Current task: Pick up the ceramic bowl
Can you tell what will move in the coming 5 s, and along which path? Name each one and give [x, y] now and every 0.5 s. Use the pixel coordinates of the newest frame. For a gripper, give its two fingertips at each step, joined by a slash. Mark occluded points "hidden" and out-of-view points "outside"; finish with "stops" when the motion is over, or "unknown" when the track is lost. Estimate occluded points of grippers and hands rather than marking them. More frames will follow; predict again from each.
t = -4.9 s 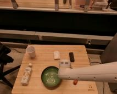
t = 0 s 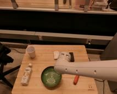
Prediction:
green ceramic bowl: [52, 77] [52, 77] [52, 77] [52, 77] [52, 77] [52, 77] [52, 77] [52, 77] [53, 78] [54, 79] [54, 78]
robot's right gripper: [67, 72]/[58, 73] [69, 69]/[56, 71] [69, 73]/[56, 75] [69, 73]/[56, 76] [68, 74]/[56, 78] [68, 75]/[56, 78] [68, 76]/[56, 79] [66, 77]/[59, 79] [64, 78]/[62, 79] [64, 77]/[63, 77] [65, 75]/[64, 75]

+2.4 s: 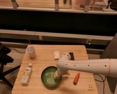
green ceramic bowl: [52, 77] [52, 77] [52, 77] [53, 78] [54, 78] [54, 79] [55, 78] [55, 77] [56, 76] [57, 76] [58, 75]
robot's right gripper: [68, 75]/[56, 78] [68, 76]/[56, 79] [66, 77]/[58, 79] [65, 78]/[61, 79] [64, 77]/[63, 77] [65, 75]/[64, 75] [65, 74]/[64, 74] [65, 73]/[64, 73] [66, 72]/[65, 72] [67, 71]/[66, 72] [67, 71]/[67, 71]

